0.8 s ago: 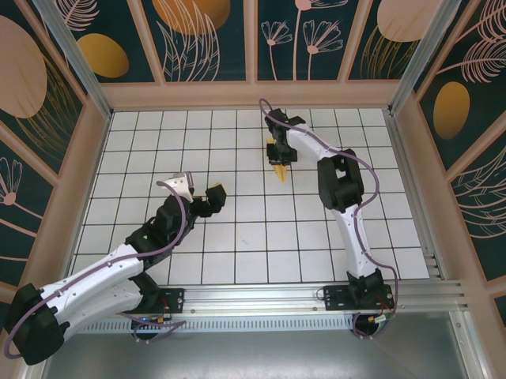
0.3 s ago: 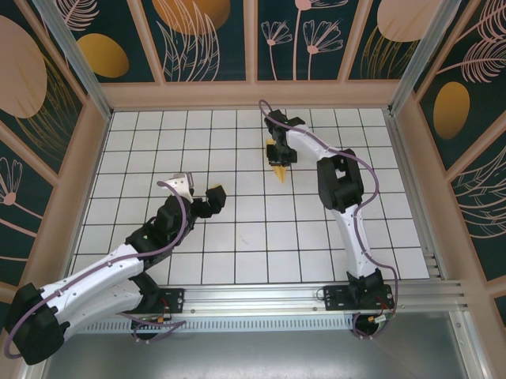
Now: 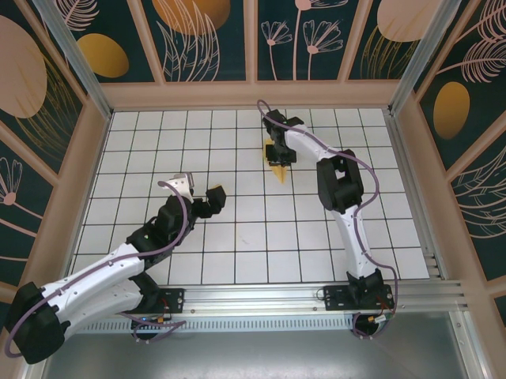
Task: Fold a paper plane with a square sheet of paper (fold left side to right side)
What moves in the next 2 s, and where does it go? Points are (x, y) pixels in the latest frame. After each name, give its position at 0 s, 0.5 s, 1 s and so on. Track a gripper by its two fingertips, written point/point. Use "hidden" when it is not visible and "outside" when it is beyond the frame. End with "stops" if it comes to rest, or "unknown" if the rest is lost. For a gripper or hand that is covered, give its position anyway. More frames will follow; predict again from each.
robot's left gripper: (193, 190)/(219, 187) (185, 192)/(212, 187) (145, 181)/(171, 168) (123, 196)/(151, 183) (130, 181)/(158, 173)
robot's right gripper: (276, 164)/(281, 164) (275, 161)/(285, 161) (311, 154)/(340, 158) (353, 185)/(378, 196) (347, 170)/(372, 176)

